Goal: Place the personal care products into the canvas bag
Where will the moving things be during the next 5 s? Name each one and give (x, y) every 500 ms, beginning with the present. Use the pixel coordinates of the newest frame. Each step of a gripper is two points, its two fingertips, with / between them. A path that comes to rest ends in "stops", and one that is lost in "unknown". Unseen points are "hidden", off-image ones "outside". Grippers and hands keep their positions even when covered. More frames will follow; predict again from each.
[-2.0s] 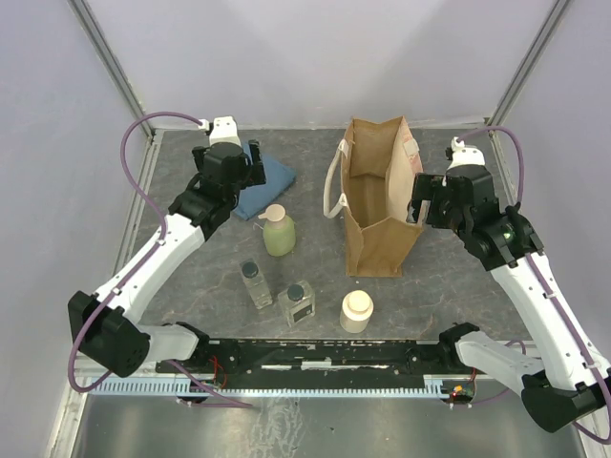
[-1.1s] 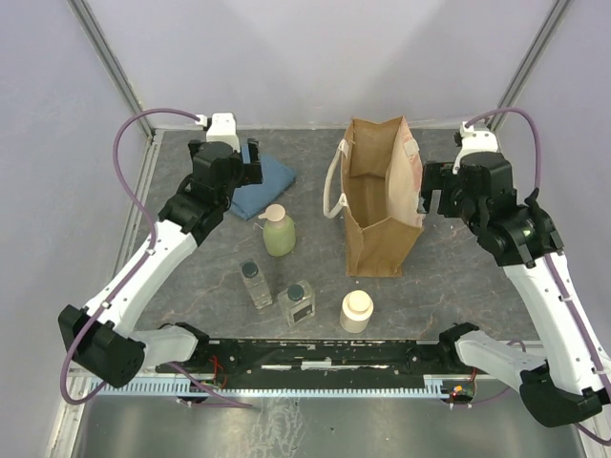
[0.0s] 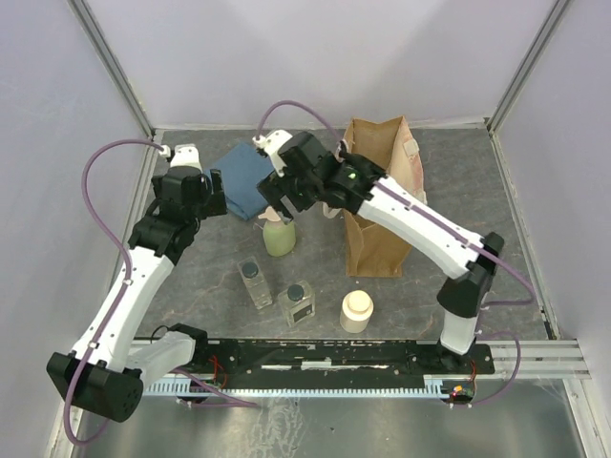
green pump bottle: (278, 232) (278, 232) (278, 232) (278, 232) (278, 232) (299, 197) (333, 142) (355, 127) (366, 133) (379, 165) (379, 174)
tan canvas bag: (381, 198) (381, 198) (381, 198) (381, 198) (381, 198) (381, 198) (386, 201) (396, 205) stops
robot's right gripper: (279, 210)/(305, 184) (269, 223)/(287, 194) (270, 225)/(287, 201) (270, 225)/(281, 210) (271, 224)/(281, 210) (288, 198)/(301, 186) (334, 122)/(352, 114) (345, 94)/(364, 88) (382, 90)/(403, 87) (385, 130)/(404, 127) (376, 155)/(394, 151)

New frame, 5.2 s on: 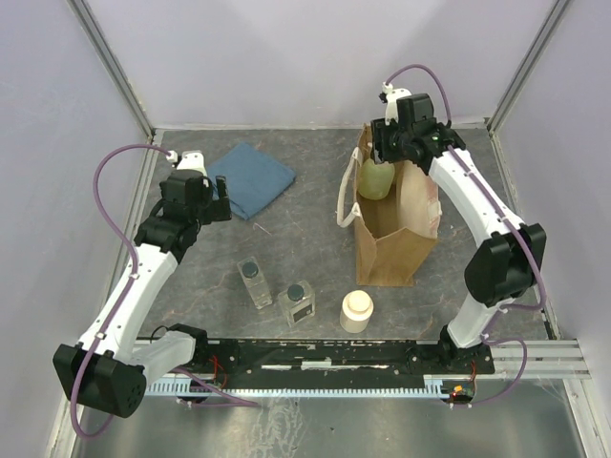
robot's left gripper: (188, 207)/(223, 204) (189, 209)/(224, 206) (191, 209)/(226, 206) (196, 213)/(230, 211) (200, 216)/(234, 214) stops
robot's right gripper: (373, 155)/(390, 151) (373, 169)/(390, 165) (371, 163)/(401, 155) (349, 180)/(383, 162) (340, 270)/(370, 243) (363, 272)/(397, 251) (348, 293)/(379, 274) (346, 304)/(372, 287) (339, 313)/(365, 296) (343, 318)/(368, 300) (344, 317)/(367, 300)

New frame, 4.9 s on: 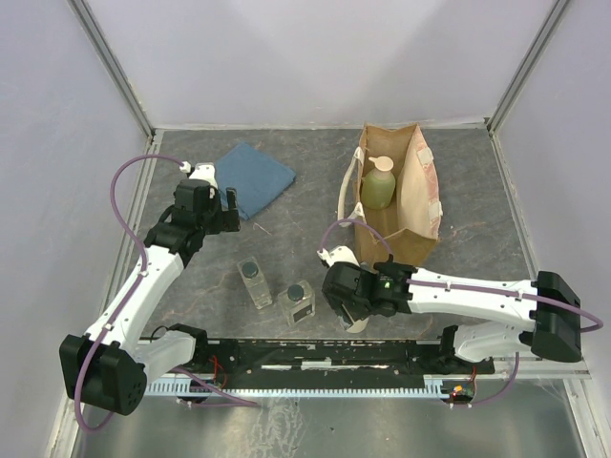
cream bottle: (356, 312) (354, 284) (332, 210) (365, 187) (389, 182) (384, 195) (383, 201) (385, 205) (387, 205) hidden hidden
robot's right gripper: (344, 317)/(367, 300) (349, 290)/(374, 273) (327, 223)/(354, 199) (376, 157)/(409, 143) (381, 180)/(410, 172) (373, 189)/(399, 182) (372, 198)/(396, 190) (374, 198)/(398, 190) (377, 181)/(408, 170) (341, 205)/(373, 181) (300, 287)/(324, 255)

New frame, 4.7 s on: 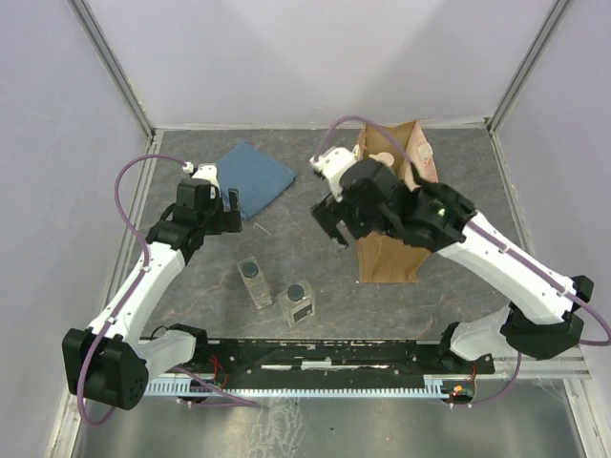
clear bottle with dark cap: (297, 302) (297, 302) (297, 302) (297, 302) (297, 302) (296, 304) (293, 306) (289, 308) stops
robot's right gripper: (329, 231)/(359, 203) (288, 304)/(311, 273) (280, 313)/(301, 281) (283, 312)/(304, 280) (285, 314)/(305, 282) (289, 321)/(299, 285) (296, 324)/(298, 288) (293, 318)/(293, 298) (291, 320)/(292, 296) (283, 322)/(285, 294) (279, 319)/(281, 300)

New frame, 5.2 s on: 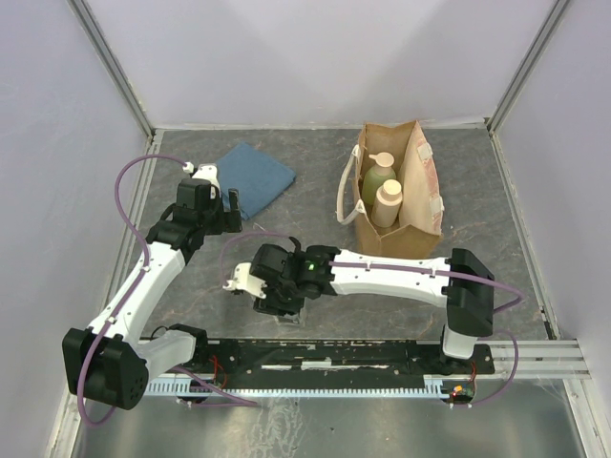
clear bottle with dark cap: (288, 303) (331, 202) hidden (418, 158) (404, 188) (401, 187) (402, 188) (388, 209) (387, 215) stops
robot's right gripper: (284, 314)/(286, 295) (327, 200)/(343, 183) (371, 145)/(394, 132) (408, 142)/(431, 135) (402, 175)/(421, 172) (400, 169)/(419, 166) (402, 166)/(421, 163) (380, 192)/(399, 186) (372, 205)/(390, 198) (372, 202)/(389, 197) (368, 209)/(384, 205)

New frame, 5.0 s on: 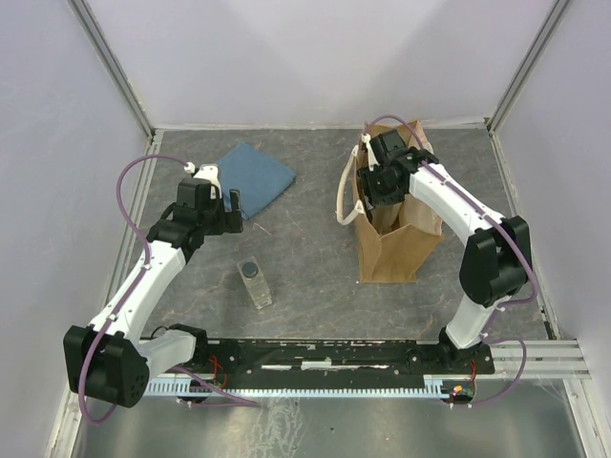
clear bottle with dark cap: (255, 283) (255, 283) (255, 283) (255, 283) (255, 283) (255, 283) (255, 283) (266, 278) (340, 265) (391, 245) (428, 219)
robot's left gripper: (208, 221)/(240, 219) (208, 220)/(240, 219) (208, 221)/(240, 220) (210, 223)/(242, 222) (210, 223)/(242, 222) (210, 223)/(242, 222) (210, 222)/(242, 221) (221, 200)/(253, 200) (288, 164)/(318, 170) (349, 171)/(378, 182) (361, 178)/(361, 178)
robot's right gripper: (368, 208)/(384, 205) (368, 206)/(391, 200) (381, 180)/(413, 171) (314, 232)/(342, 211) (261, 256)/(292, 235) (235, 282)/(263, 260) (238, 282)/(258, 266) (262, 279)/(277, 268) (331, 258)/(350, 246) (387, 239)/(409, 228) (423, 214)/(447, 203)

